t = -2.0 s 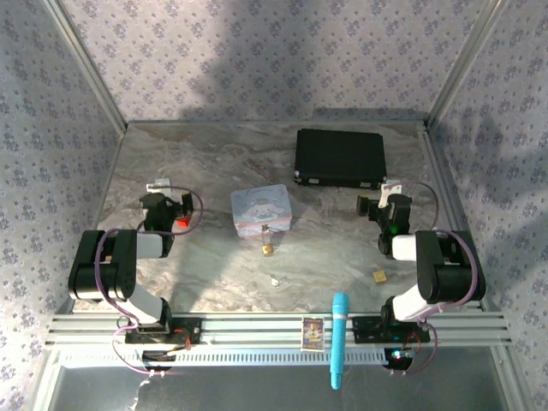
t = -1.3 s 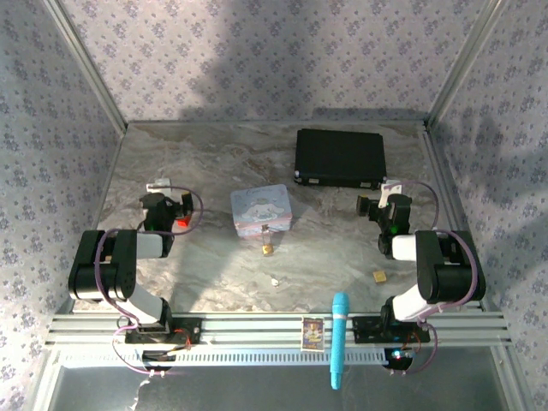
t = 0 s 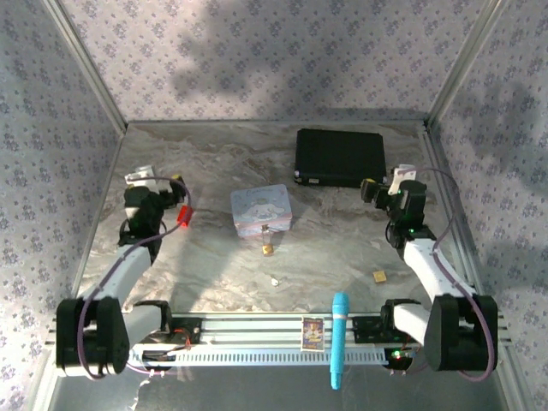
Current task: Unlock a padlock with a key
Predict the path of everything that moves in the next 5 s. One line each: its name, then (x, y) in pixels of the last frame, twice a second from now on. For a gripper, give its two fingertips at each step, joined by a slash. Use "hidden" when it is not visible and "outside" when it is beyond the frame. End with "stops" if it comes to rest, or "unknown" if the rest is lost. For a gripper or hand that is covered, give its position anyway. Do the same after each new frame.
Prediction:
robot's left gripper: (133, 190)/(163, 178) (173, 203)/(195, 186) (222, 236)/(245, 225) (224, 254)/(246, 240) (222, 252)/(243, 236) (221, 253)/(242, 237) (238, 252)/(252, 237) (259, 257)/(266, 236) (274, 243)/(271, 222) (259, 237)/(257, 226) (248, 238)/(247, 228)
robot's right gripper: (374, 177)/(406, 181) (340, 202)/(369, 205) (286, 247)/(308, 243) (273, 275)/(285, 272) (268, 281)/(275, 279) (272, 280)/(273, 280) (279, 270)/(279, 270) (279, 261)/(280, 261) (262, 244)/(262, 244) stops

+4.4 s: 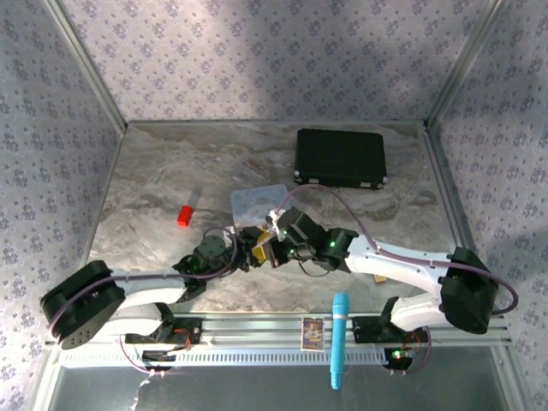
small silver key: hidden hidden hidden hidden hidden (254, 244) (254, 245) (253, 230) (258, 224) (257, 225) (268, 236)
robot's left gripper: (262, 239)/(259, 226) (249, 237)/(248, 228) (249, 241)/(248, 227) (254, 242)/(252, 223) (250, 238)/(248, 225) (245, 235)/(245, 229) (244, 234)/(244, 234) (242, 219)/(243, 219) (247, 214)/(247, 214) (246, 213)/(246, 213) (235, 227)/(246, 212)
robot's right gripper: (263, 244)/(263, 244) (265, 246)/(265, 246) (264, 245)/(264, 245) (254, 242)/(254, 242) (251, 243)/(252, 243) (254, 246)/(254, 246) (256, 244)/(257, 244) (252, 227)/(261, 227) (256, 223)/(259, 223) (257, 221)/(257, 221) (271, 231)/(271, 231)

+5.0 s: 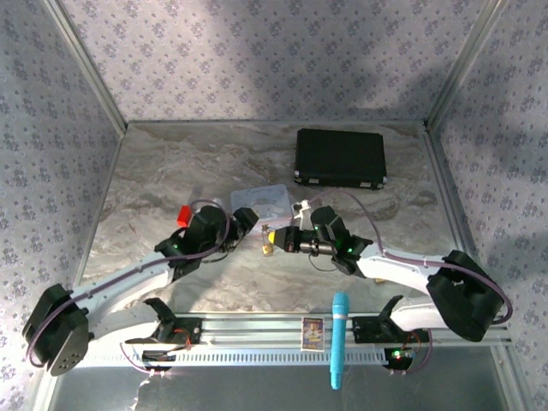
small silver key: (268, 236) (277, 239) (283, 245) (284, 247) (285, 247) (284, 249) (283, 250) (279, 252) (277, 250) (277, 247) (276, 244)
robot's left gripper: (234, 228)/(246, 212) (242, 238)/(254, 231) (257, 236)/(265, 233) (259, 236)/(266, 234) (259, 235)/(269, 231) (264, 234)/(268, 232) (265, 233)/(266, 232) (261, 232)/(262, 231) (260, 231)/(260, 230) (259, 229)/(260, 228) (259, 225)/(260, 224)
robot's right gripper: (270, 231)/(271, 231) (284, 235)/(284, 235) (288, 241)/(288, 241) (288, 245)/(288, 245) (289, 245)/(289, 245) (288, 246)/(288, 246) (288, 247)/(288, 247) (282, 250)/(282, 250) (279, 249)/(279, 249) (280, 246)/(280, 246) (278, 242)/(278, 242)

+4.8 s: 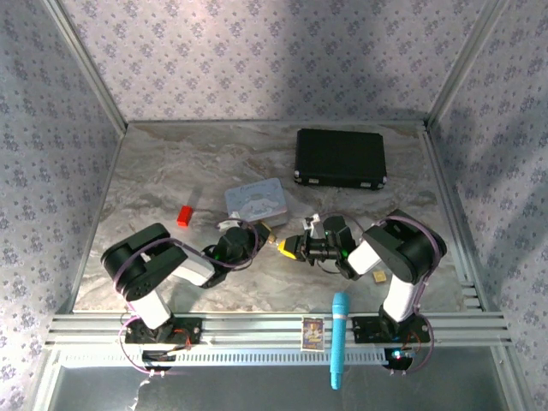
brass padlock: (270, 236) (267, 237) (265, 235) (265, 234) (263, 235) (258, 237) (257, 237) (255, 237) (253, 237) (254, 238) (257, 240)
small silver key: (277, 244) (274, 244) (271, 241) (270, 240) (267, 239) (264, 240) (262, 239) (261, 239) (259, 237) (259, 239) (262, 244)
robot's left gripper: (259, 225)/(260, 224) (256, 226)/(257, 225) (257, 228)/(259, 224) (260, 229)/(262, 226) (255, 232)/(261, 223) (251, 229)/(252, 227) (248, 228)/(249, 226) (248, 228)/(249, 226) (245, 227)/(246, 226) (249, 232)/(250, 231) (250, 238)/(251, 236)
robot's right gripper: (279, 243)/(279, 243) (276, 242)/(276, 242) (273, 240)/(274, 240) (270, 237)/(270, 237) (270, 236)/(270, 236) (268, 237)/(268, 237) (264, 235)/(264, 235) (263, 235)/(263, 235) (260, 231)/(260, 231) (268, 226)/(269, 230) (270, 231)/(282, 234)

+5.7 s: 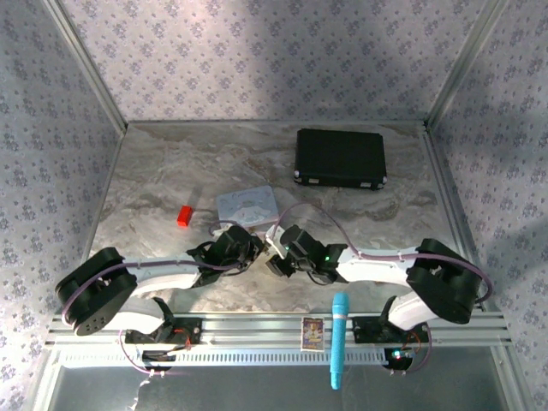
blue and pink tin box: (248, 211) (248, 211) (247, 211) (245, 209) (242, 208) (239, 206) stops
brass padlock: (260, 244) (260, 245) (260, 245) hidden hidden hidden hidden hidden (241, 248) stops
small silver key: (266, 251) (266, 251) (266, 252) hidden hidden hidden hidden hidden (241, 258) stops
robot's left gripper: (253, 240)/(254, 238) (254, 240)/(255, 239) (254, 239)/(255, 238) (250, 243)/(252, 241) (239, 242)/(241, 241) (236, 239)/(240, 238) (227, 245)/(236, 246) (235, 246)/(244, 248) (220, 234)/(253, 233) (190, 238)/(217, 224) (186, 240)/(212, 224)
robot's right gripper: (268, 255)/(276, 246) (266, 249)/(268, 247) (266, 248)/(267, 247) (269, 241)/(283, 234) (271, 199)/(286, 196) (273, 206)/(287, 204) (272, 206)/(286, 204) (273, 209)/(287, 207) (274, 189)/(301, 187) (249, 231)/(272, 224) (238, 245)/(253, 241)

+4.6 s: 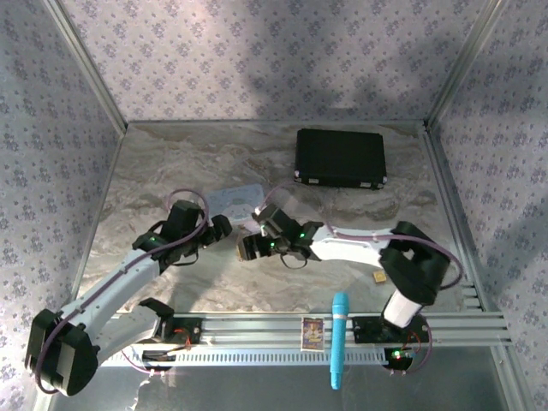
brass padlock: (241, 248) (241, 248) (243, 248) (247, 247) (257, 246) (258, 244) (258, 240) hidden hidden hidden hidden
small silver key: (241, 258) (241, 258) (242, 258) (247, 258) (256, 258) (258, 256) (255, 249) hidden hidden hidden hidden
robot's left gripper: (189, 238)/(215, 223) (186, 241)/(212, 225) (186, 241)/(212, 226) (182, 236)/(210, 223) (208, 208)/(235, 219) (225, 215)/(237, 226) (229, 213)/(237, 220) (229, 213)/(237, 220) (234, 214)/(242, 222) stops
robot's right gripper: (241, 242)/(263, 235) (236, 245)/(251, 241) (239, 244)/(248, 242) (247, 244)/(249, 244) (257, 244)/(259, 245) (261, 244)/(261, 244) (261, 232)/(262, 232) (266, 222)/(267, 223) stops

